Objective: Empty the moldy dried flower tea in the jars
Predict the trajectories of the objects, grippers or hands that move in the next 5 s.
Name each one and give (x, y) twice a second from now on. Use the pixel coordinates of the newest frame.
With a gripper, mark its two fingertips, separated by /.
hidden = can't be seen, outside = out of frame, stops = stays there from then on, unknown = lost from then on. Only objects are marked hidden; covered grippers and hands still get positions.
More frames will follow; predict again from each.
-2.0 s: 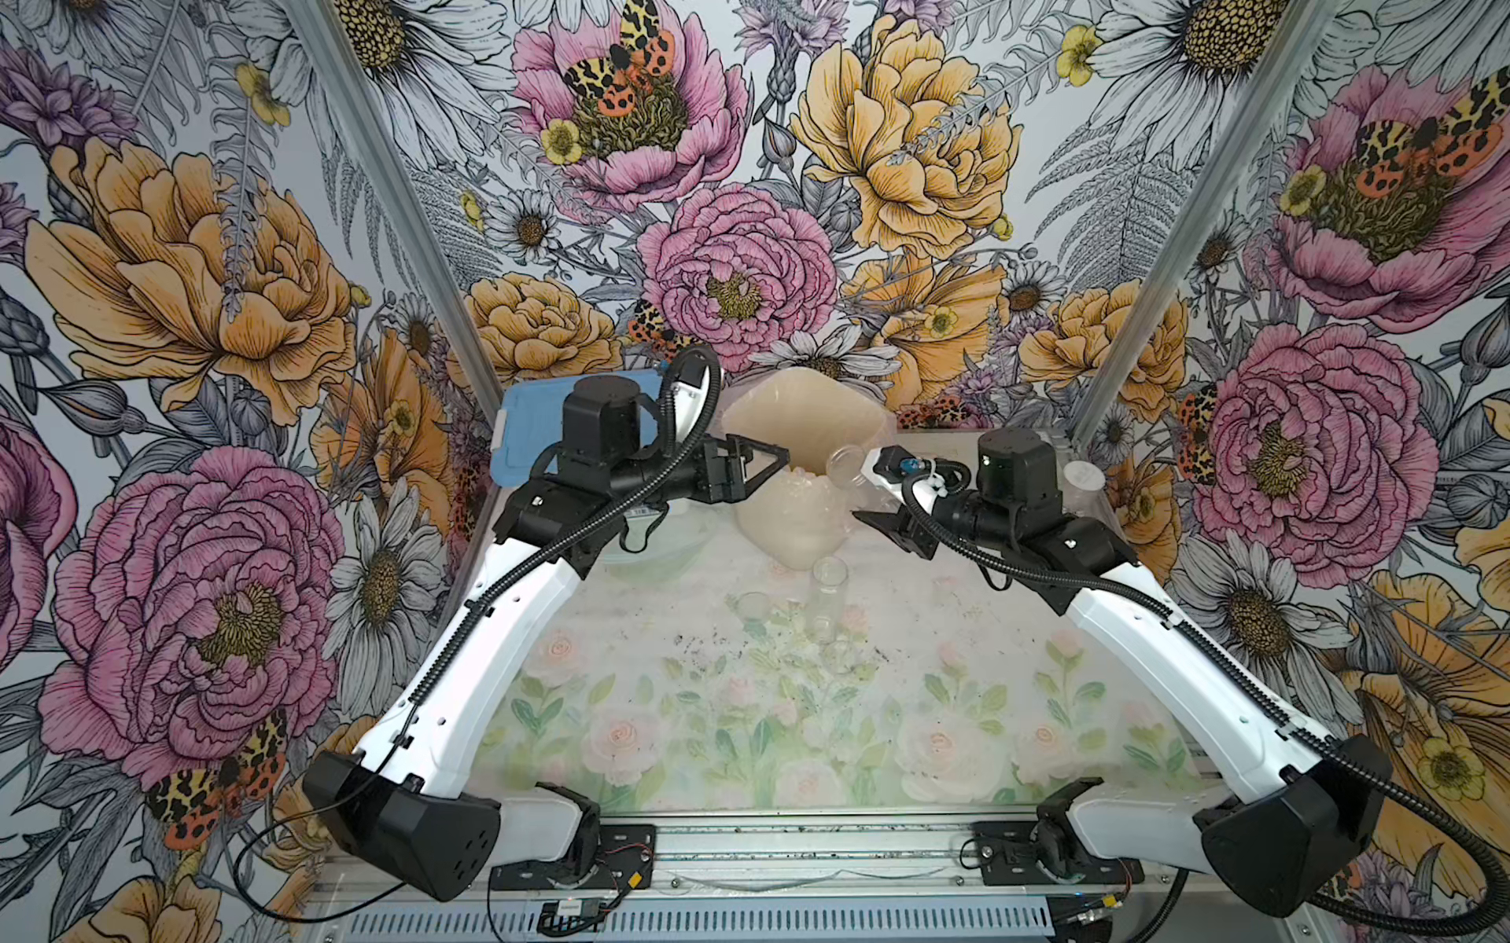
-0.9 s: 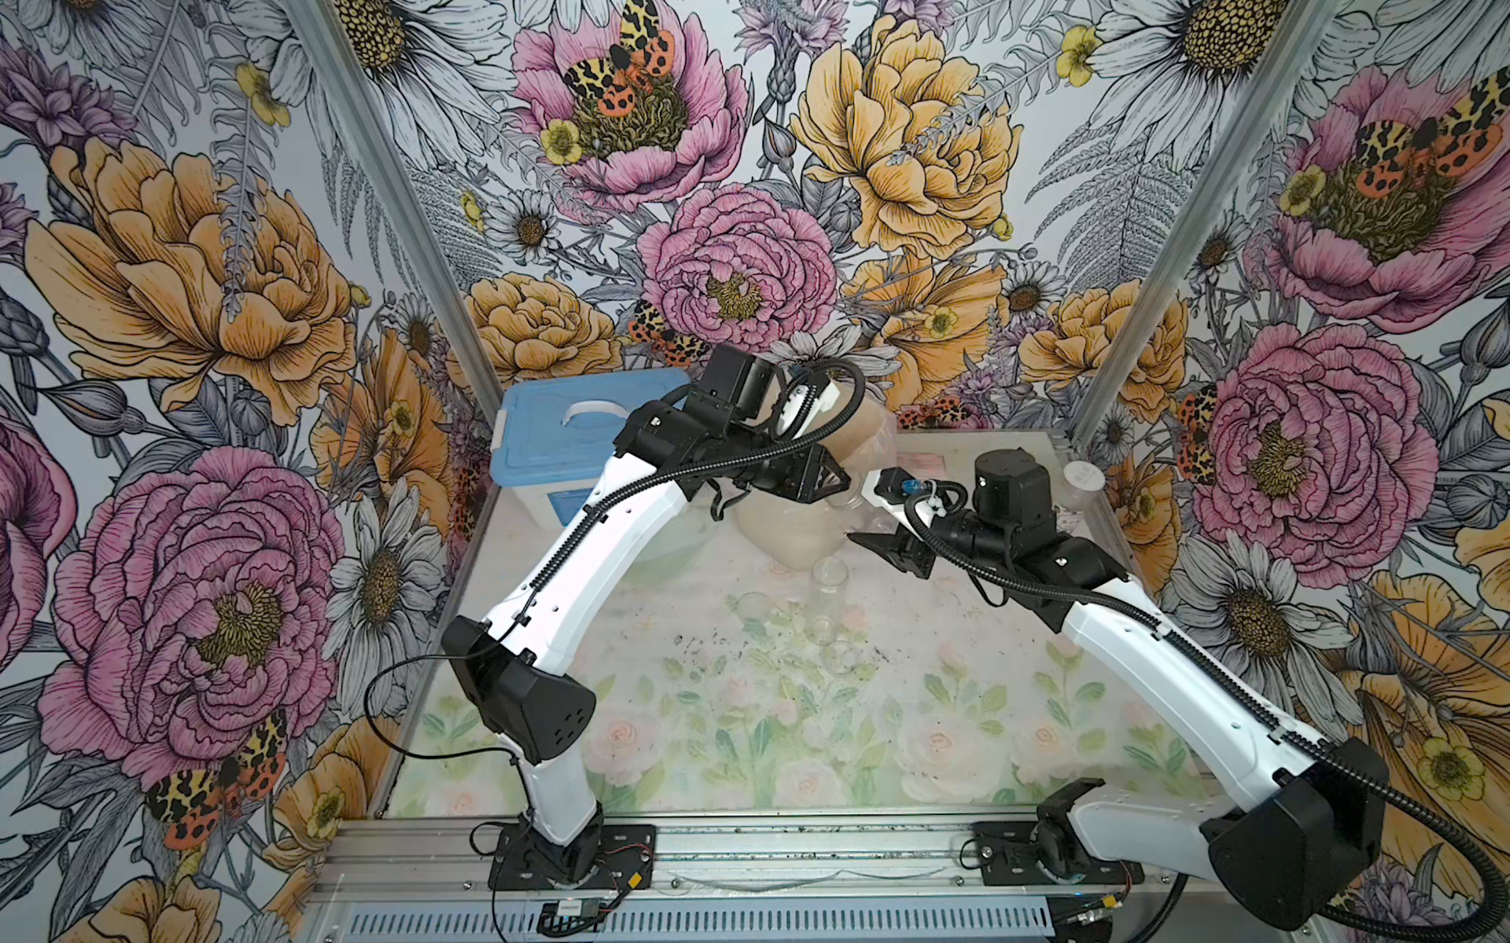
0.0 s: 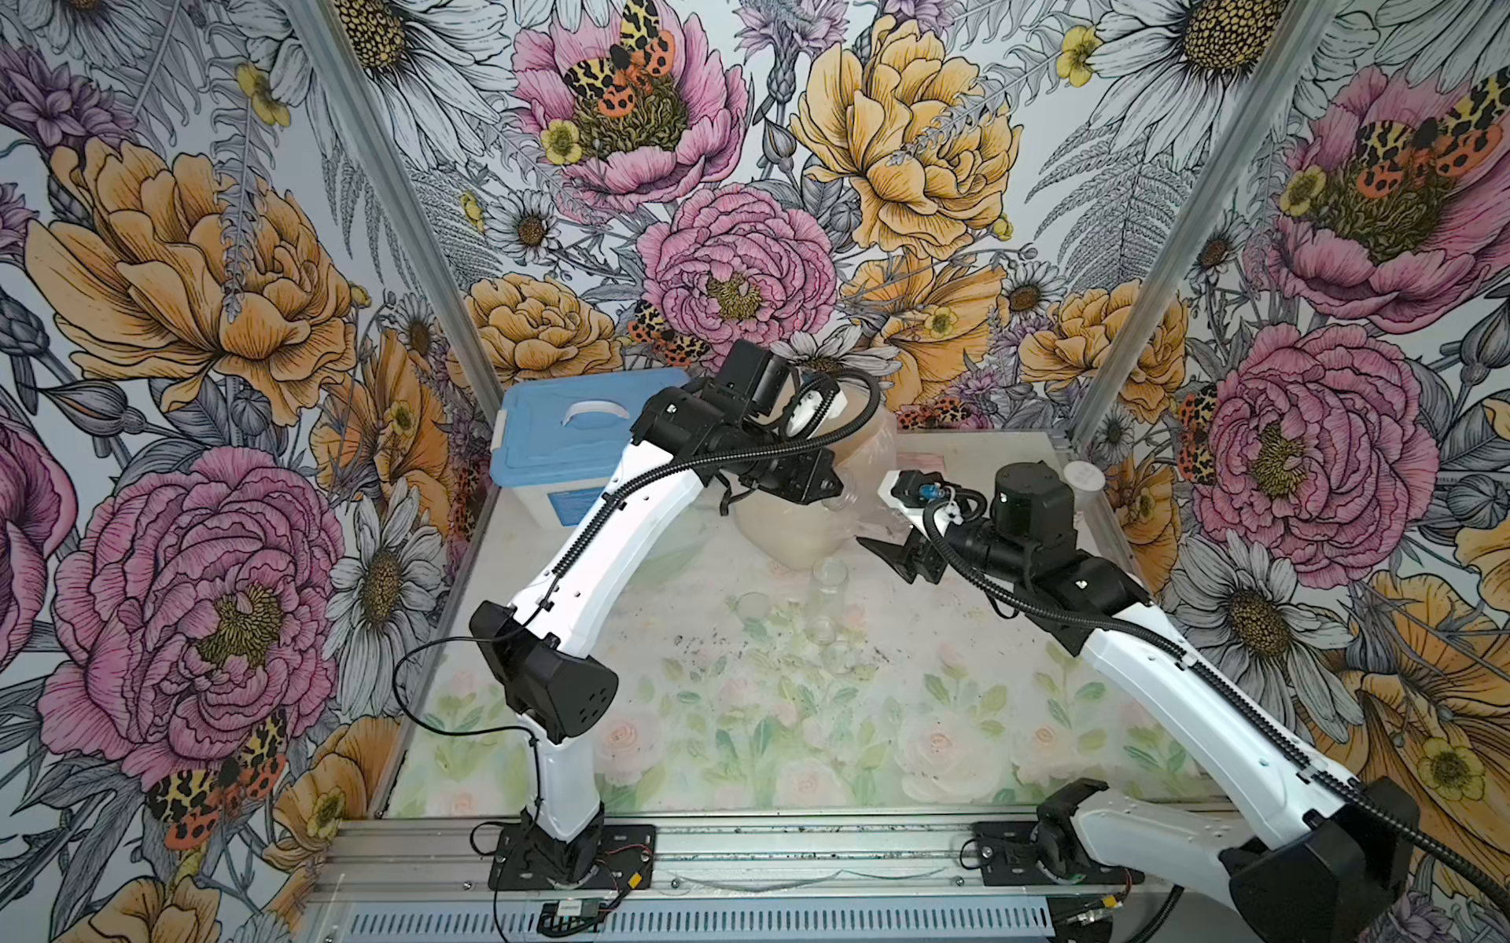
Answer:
clear plastic jar: (859, 483) (847, 453) (850, 414) (866, 384) (866, 404) (864, 410) (862, 410) (866, 410) (864, 384) (809, 424) (841, 401)
robot's left gripper: (835, 487)/(838, 488) (808, 439)/(811, 440) (804, 404)/(807, 404) (831, 392)/(834, 392) (846, 408)/(848, 407) (845, 407)/(847, 407) (838, 408)/(845, 407) (746, 418)/(783, 412) (697, 474)/(745, 474) (691, 489)/(739, 491) (689, 489)/(738, 492)
robot's right gripper: (858, 539)/(885, 489) (872, 536)/(917, 490) (909, 437)/(928, 465) (925, 396)/(911, 441) (911, 381)/(895, 419) (892, 373)/(878, 403) (892, 372)/(877, 397) (892, 367)/(884, 392) (865, 337)/(882, 356) (792, 379)/(826, 374) (801, 372)/(835, 368)

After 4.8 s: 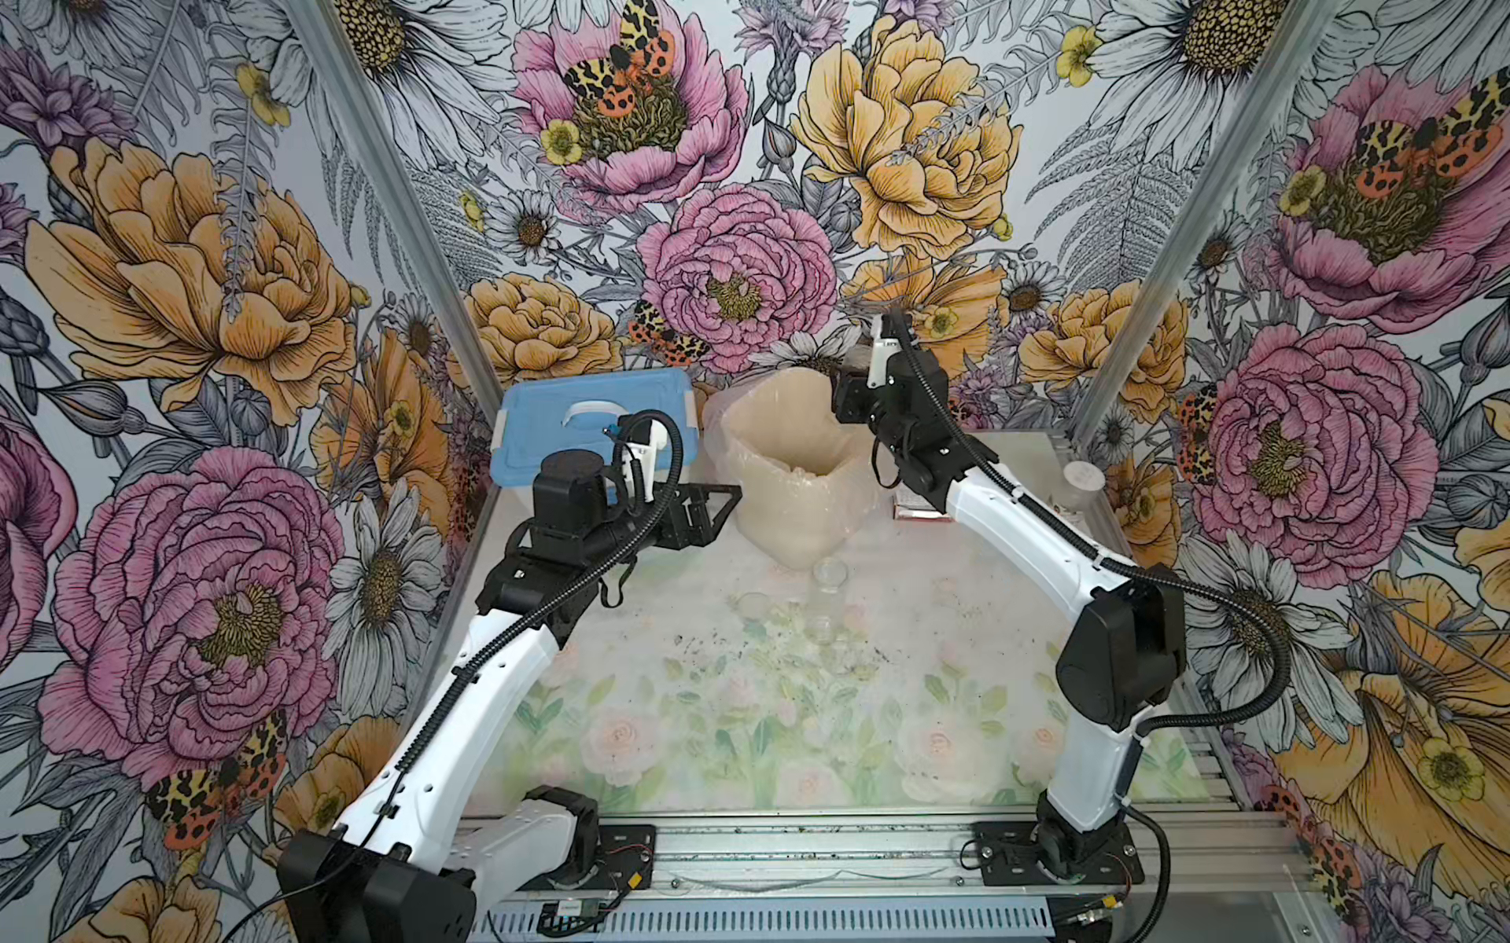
clear plastic jar: (845, 403) (835, 398) (813, 416) (813, 417) (812, 417) (806, 424) (812, 420) (854, 370) (838, 436) stops
robot's left gripper: (690, 489)/(738, 492) (689, 493)/(737, 496) (688, 489)/(736, 492) (686, 490)/(735, 492) (686, 489)/(734, 490) (686, 491)/(734, 492) (687, 490)/(733, 488) (699, 459)/(726, 441) (758, 452)/(771, 428) (780, 454)/(792, 428) (789, 448)/(800, 419)
robot's right gripper: (831, 367)/(862, 369) (818, 367)/(850, 366) (800, 379)/(834, 374) (801, 382)/(835, 377) (804, 383)/(837, 380) (786, 393)/(818, 390) (800, 389)/(832, 388) (836, 328)/(864, 340) (842, 391)/(851, 413) stops

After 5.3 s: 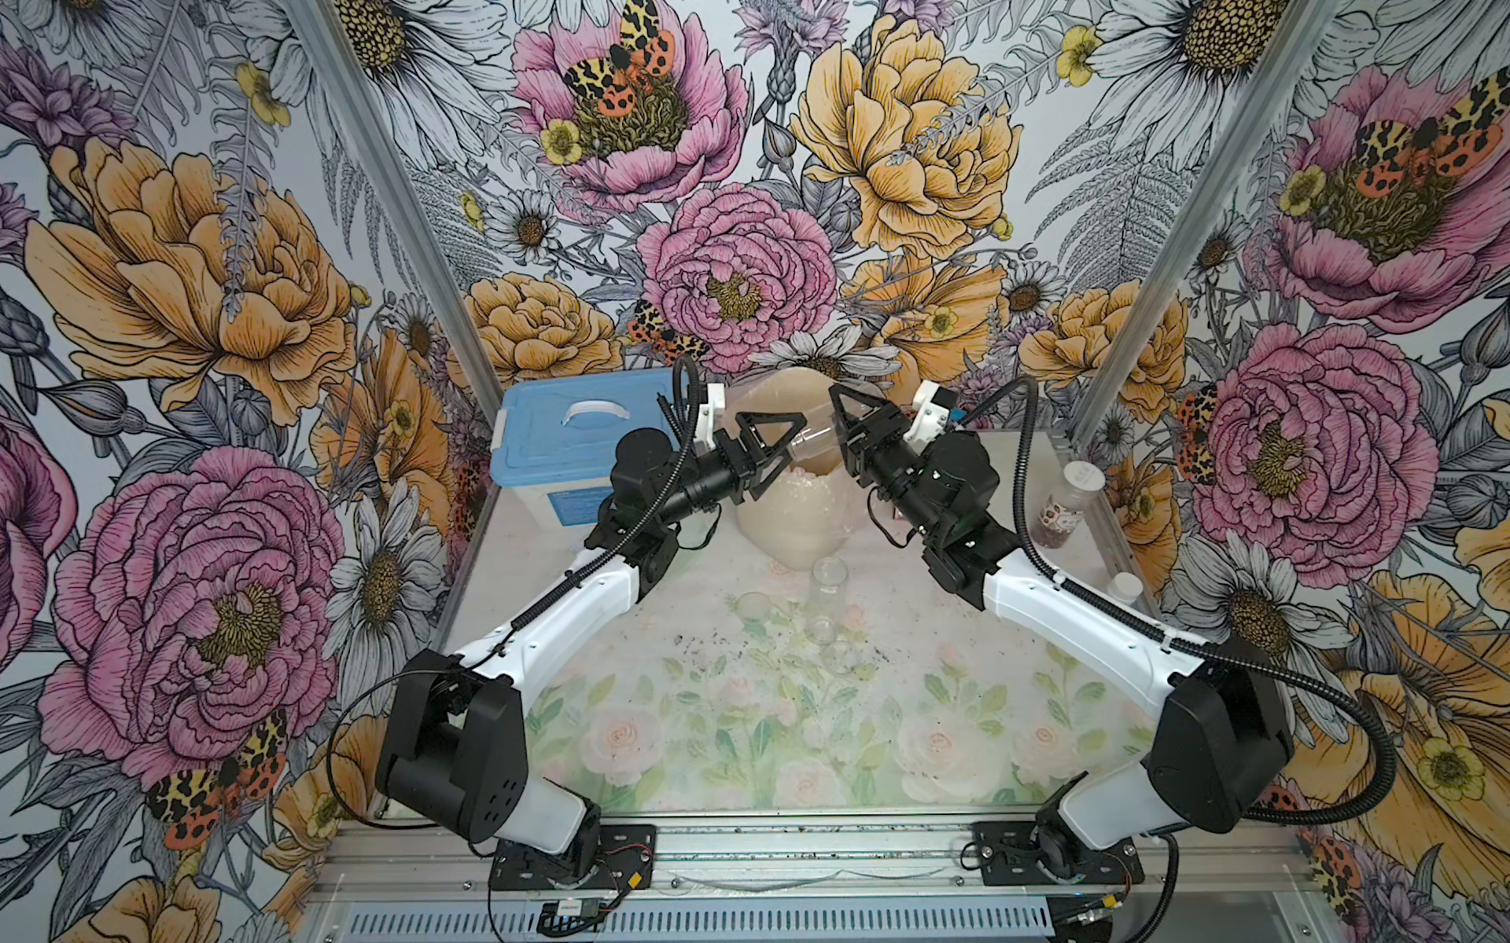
clear plastic jar: (819, 441) (807, 443) (802, 443) (797, 443) (779, 441) (729, 554) (720, 613) (735, 642) (744, 647) stops
robot's left gripper: (793, 451)/(804, 420) (799, 448)/(804, 421) (800, 443)/(804, 424) (791, 442)/(800, 425) (740, 440)/(762, 432) (686, 545)/(720, 544) (697, 605)/(734, 610) (716, 628)/(750, 639) (728, 630)/(762, 642) (732, 636)/(765, 647) (732, 635)/(772, 649)
robot's right gripper: (834, 388)/(834, 411) (819, 395)/(820, 418) (817, 397)/(817, 420) (818, 396)/(818, 423) (887, 395)/(899, 430) (904, 443)/(954, 463) (915, 494)/(976, 504) (917, 511)/(979, 519) stops

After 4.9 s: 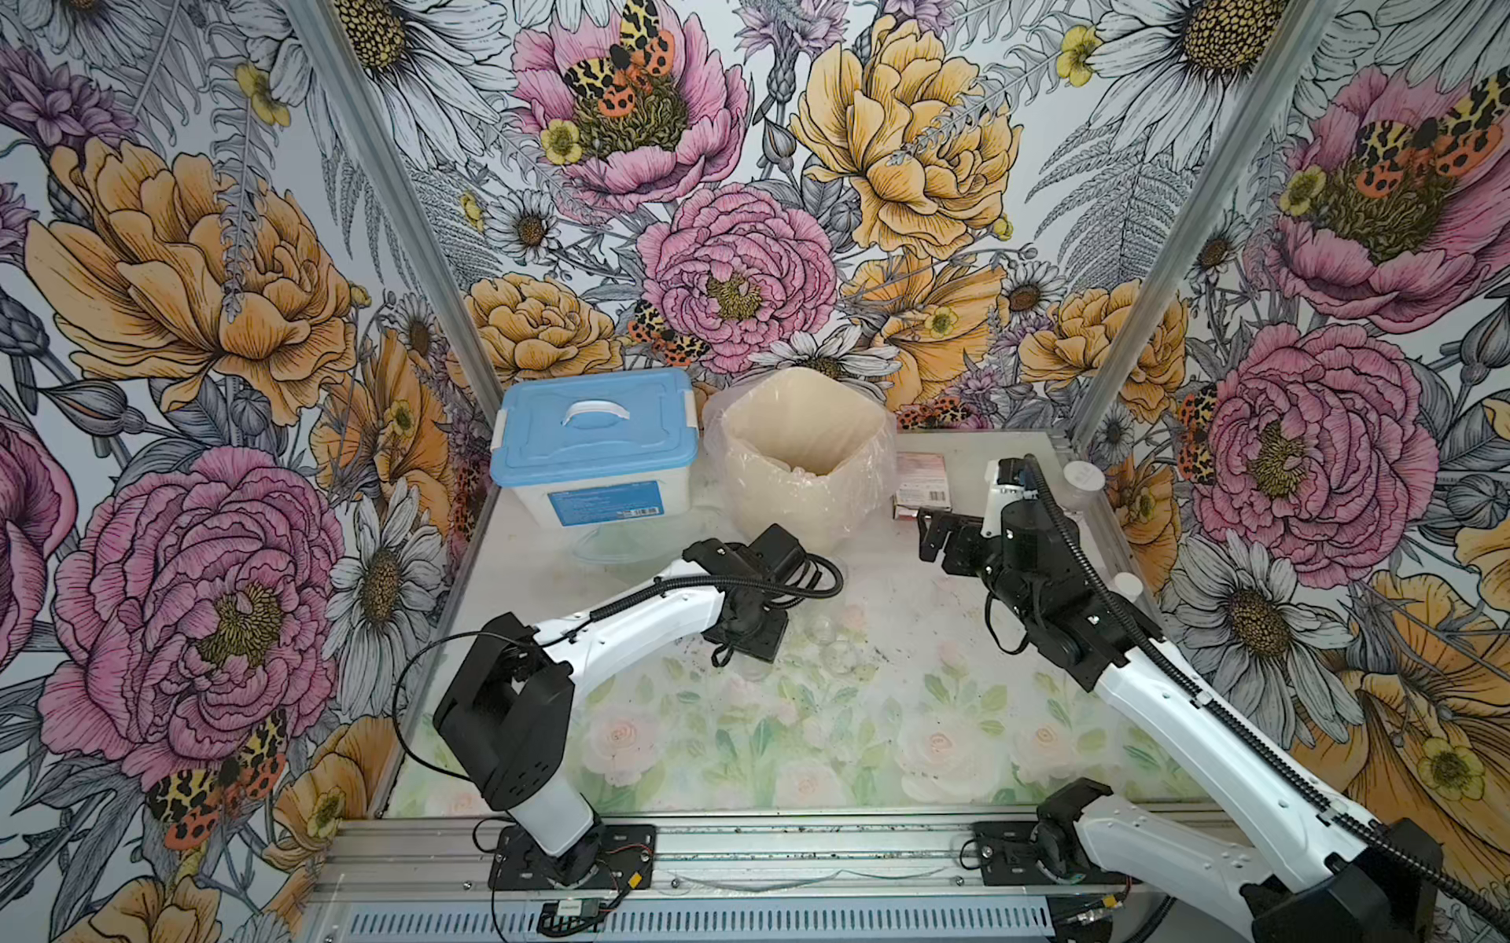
white-lidded jar of flower tea: (1067, 505) (1067, 505) (1067, 505) (1067, 505) (1067, 505) (1067, 505) (1067, 505) (1062, 505) (1040, 498) (996, 489) (946, 496)
robot's left gripper: (734, 636)/(769, 649) (726, 630)/(779, 648) (708, 572)/(772, 585) (684, 563)/(744, 569) (691, 563)/(749, 570) (689, 563)/(746, 571) (689, 564)/(746, 571) (689, 564)/(746, 571) (689, 564)/(746, 570) (705, 539)/(762, 553) (772, 508)/(825, 543)
robot's right gripper: (922, 512)/(984, 520) (922, 513)/(984, 521) (988, 484)/(1060, 496) (1076, 472)/(1148, 491) (1064, 461)/(1129, 473) (1055, 473)/(1108, 478) (1054, 479)/(1098, 483) (1055, 479)/(1096, 482) (1052, 461)/(1092, 471) (1005, 464)/(1042, 476) (982, 452)/(1015, 462)

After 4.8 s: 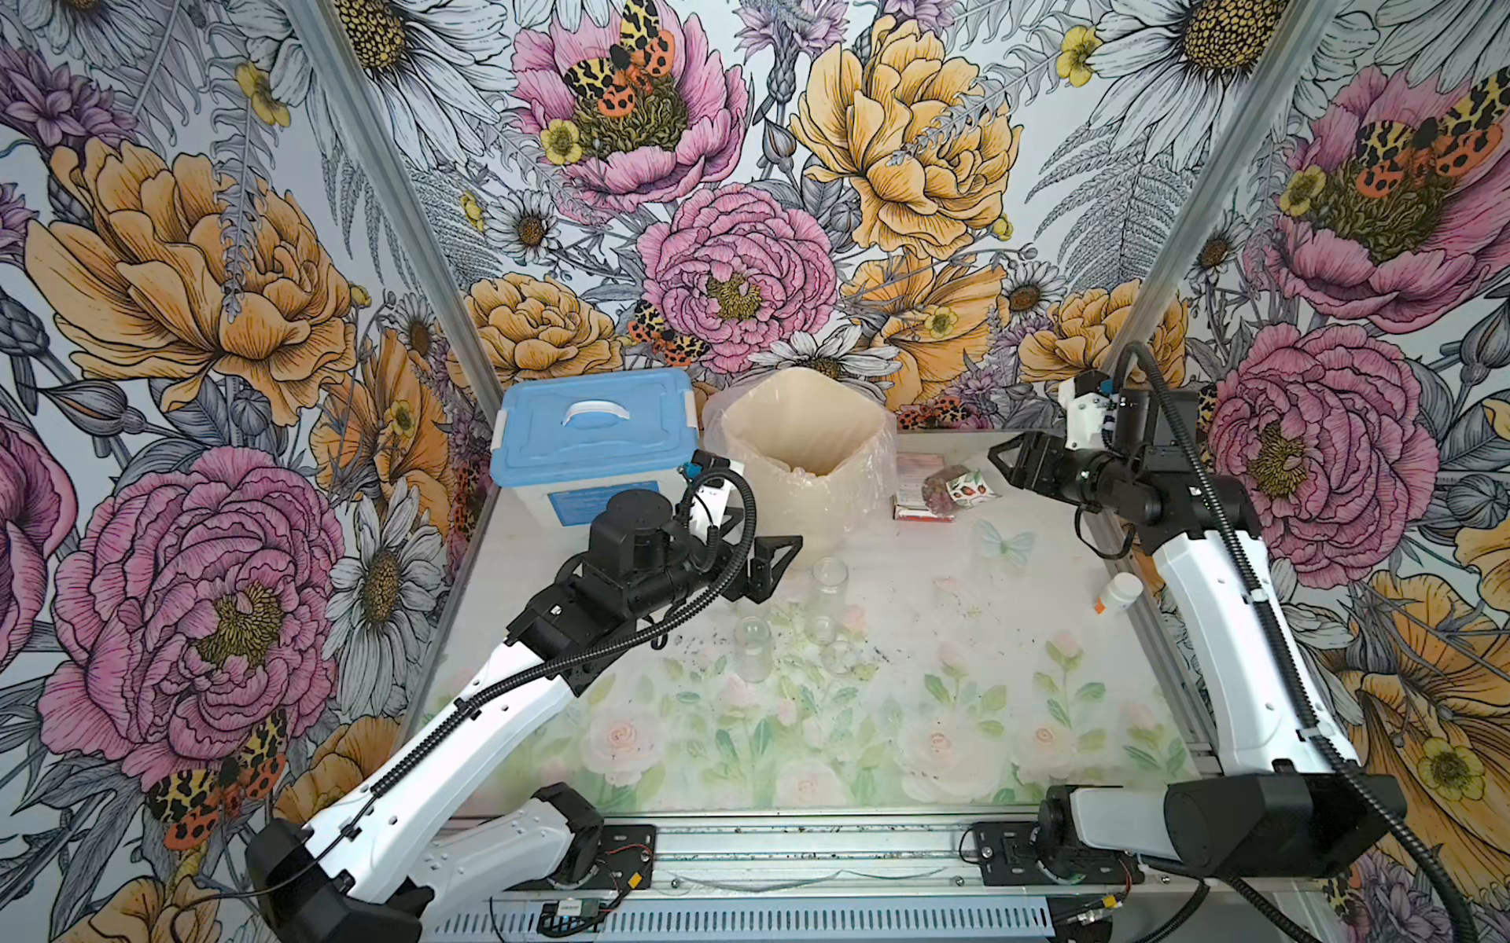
white-lidded jar of flower tea: (970, 483) (909, 514) (849, 544) (815, 564) (809, 568) (808, 567) (811, 560) (814, 555) (808, 563) (800, 575) (791, 586)
robot's left gripper: (745, 514)/(801, 542) (800, 506)/(848, 554) (791, 532)/(834, 599) (777, 543)/(821, 604) (787, 545)/(819, 590) (789, 549)/(814, 585) (784, 547)/(808, 582) (782, 553)/(804, 587) (779, 555)/(800, 588) (784, 574)/(799, 606) (785, 592)/(794, 622)
robot's right gripper: (994, 453)/(1029, 464) (947, 464)/(976, 470) (869, 500)/(895, 498) (821, 526)/(847, 522) (820, 527)/(847, 523) (819, 527)/(846, 523) (835, 509)/(871, 508) (836, 519)/(865, 524) (833, 528)/(855, 532) (832, 547)/(850, 537) (829, 563)/(840, 541)

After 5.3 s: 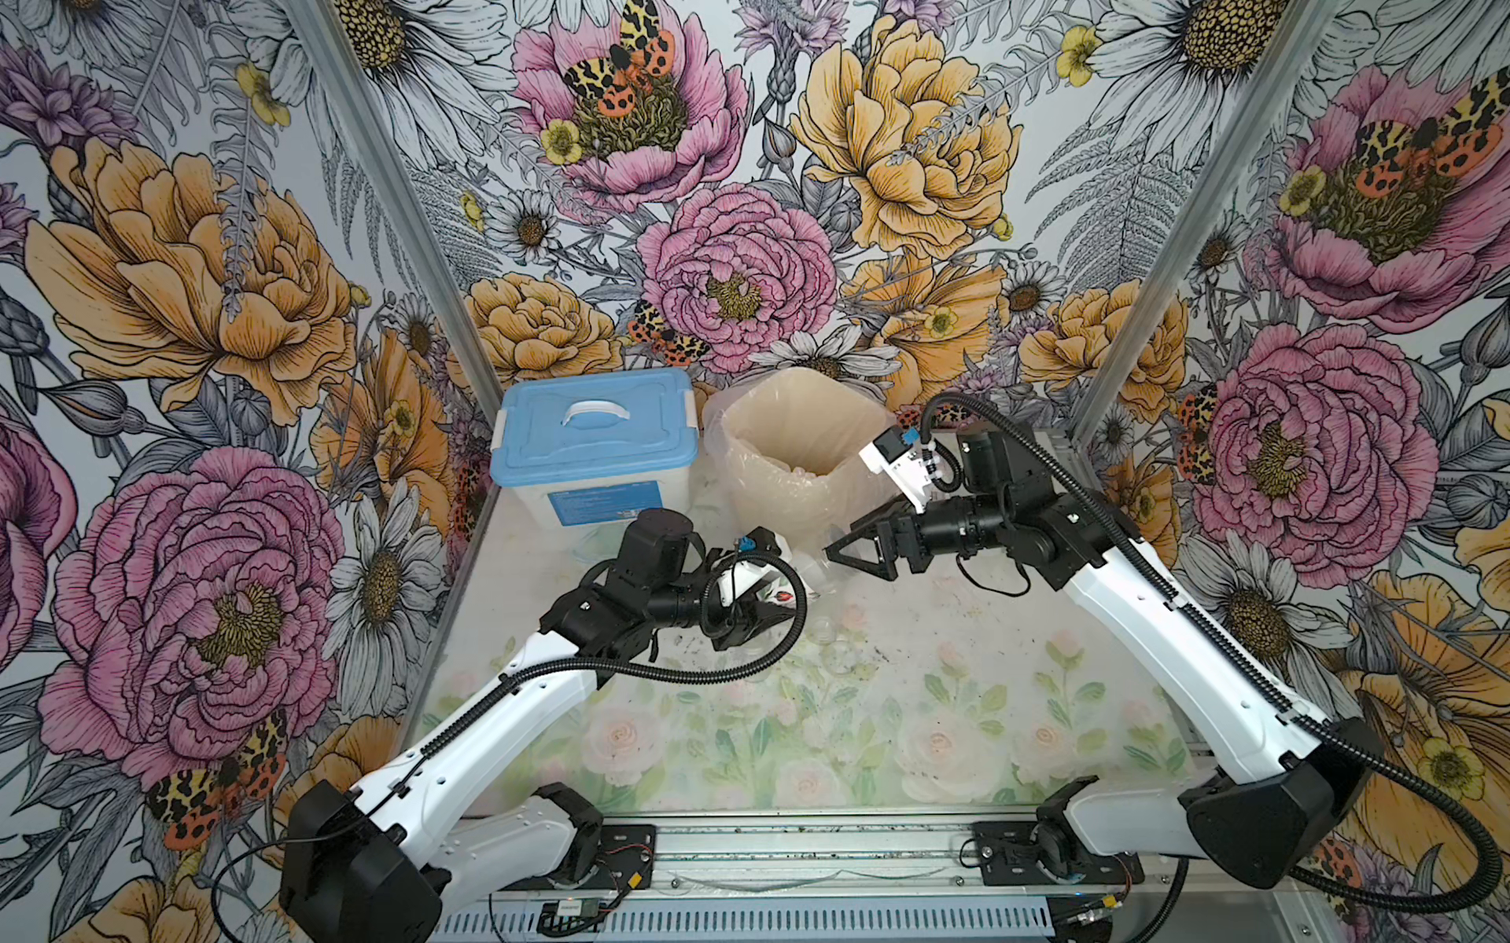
robot's left gripper: (780, 580)/(793, 613) (766, 562)/(782, 596) (767, 564)/(783, 599) (786, 587)/(795, 622) (781, 591)/(791, 625) (761, 566)/(776, 600) (753, 565)/(769, 599) (754, 562)/(770, 596) (769, 583)/(780, 620) stops
robot's right gripper: (829, 552)/(853, 531) (822, 535)/(851, 535) (817, 547)/(836, 545) (832, 579)/(843, 550) (833, 593)/(843, 547) (829, 530)/(864, 518) (807, 527)/(841, 531) (804, 541)/(826, 540) (824, 581)/(835, 546) (828, 592)/(833, 547) (832, 591)/(836, 546)

